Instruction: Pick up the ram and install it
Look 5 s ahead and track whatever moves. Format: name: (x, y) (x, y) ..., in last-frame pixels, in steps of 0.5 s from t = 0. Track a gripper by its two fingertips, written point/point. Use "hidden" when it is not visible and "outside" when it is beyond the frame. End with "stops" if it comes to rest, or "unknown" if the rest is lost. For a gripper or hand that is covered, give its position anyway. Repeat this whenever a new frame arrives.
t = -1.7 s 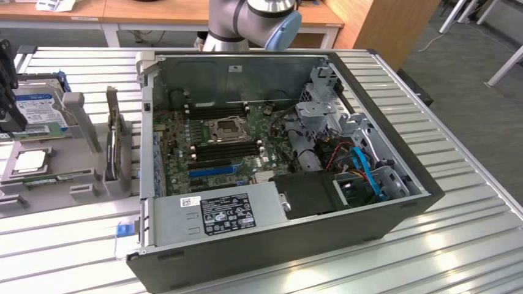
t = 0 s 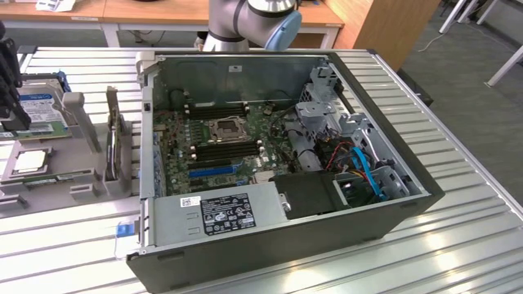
green RAM module: (7, 131) (6, 130) (5, 129) (4, 128) (4, 126) (4, 125) (3, 124) (3, 124) (3, 122) (2, 120) (1, 117)
black robot gripper: (16, 131)/(18, 127) (15, 129)/(17, 126) (14, 128)/(16, 125) (13, 126)/(15, 123) (13, 125)/(15, 122) (12, 123)/(14, 120) (11, 122)/(13, 118) (11, 121)/(13, 118) (11, 119)/(12, 116) (9, 117)/(11, 113) (8, 114)/(9, 111)

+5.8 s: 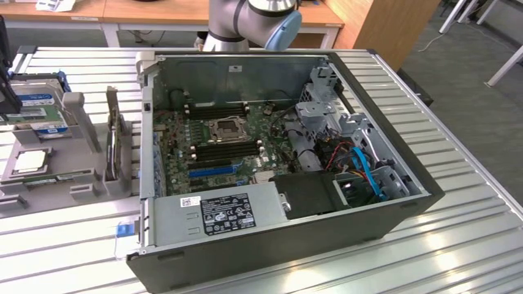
green RAM module: (1, 117) (3, 116) (8, 116) (15, 115) (21, 115) (27, 114) (34, 114) (41, 114) (46, 114) (51, 113) (57, 113)
black robot gripper: (7, 114)/(9, 110) (12, 114)/(14, 110) (19, 113)/(21, 110) (29, 113)/(30, 109) (35, 112)/(37, 109) (42, 112)/(44, 109) (51, 111)/(52, 108) (58, 111)/(60, 108) (64, 110)/(66, 107) (69, 110)/(71, 107) (75, 110)/(76, 106)

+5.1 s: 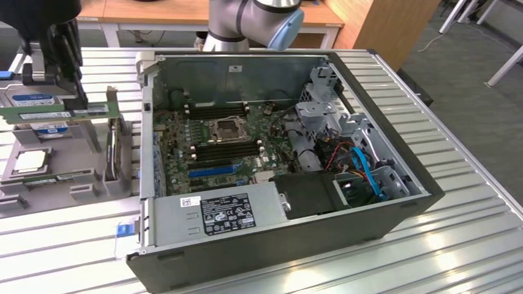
green RAM module: (58, 113) (64, 112) (71, 112) (78, 111) (87, 110) (94, 110) (100, 109) (108, 109) (115, 108) (122, 107) (130, 106)
black robot gripper: (76, 109)/(78, 106) (83, 109)/(84, 106) (90, 108)/(90, 105) (97, 108)/(98, 104) (105, 107)/(106, 104) (112, 107)/(112, 103) (118, 106)/(119, 103) (126, 105)/(127, 102) (133, 105)/(134, 101) (141, 104)/(141, 101) (148, 103)/(149, 100)

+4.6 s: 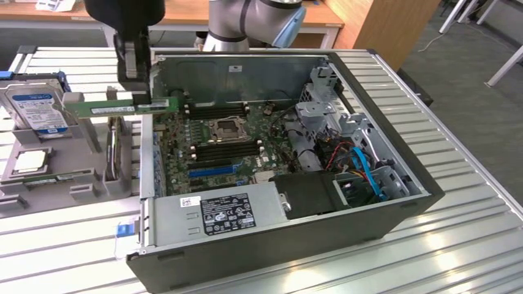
green RAM module: (123, 107) (131, 106) (139, 105) (146, 104) (152, 104) (159, 103) (165, 103) (171, 102) (177, 101) (183, 101) (189, 101)
black robot gripper: (142, 104)/(143, 100) (149, 103)/(150, 100) (157, 102)/(157, 99) (163, 102)/(164, 99) (170, 101)/(170, 98) (176, 100)/(176, 97) (182, 99)/(182, 96) (188, 99)/(188, 96) (194, 98)/(194, 95) (201, 98)/(201, 95) (207, 97)/(207, 94)

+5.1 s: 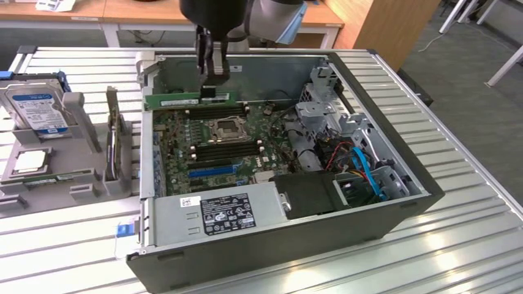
green RAM module: (190, 100) (197, 100) (203, 100) (210, 100) (216, 99) (222, 99) (226, 99) (227, 99) (227, 98) (226, 96) (226, 94)
black robot gripper: (208, 97)/(208, 94) (215, 97)/(215, 94) (222, 97)/(222, 94) (229, 96)/(229, 93) (234, 96)/(234, 92) (240, 96)/(240, 92) (244, 96)/(244, 92) (245, 96)/(245, 92) (245, 95)/(245, 91) (244, 93)/(244, 89) (243, 91)/(243, 87)

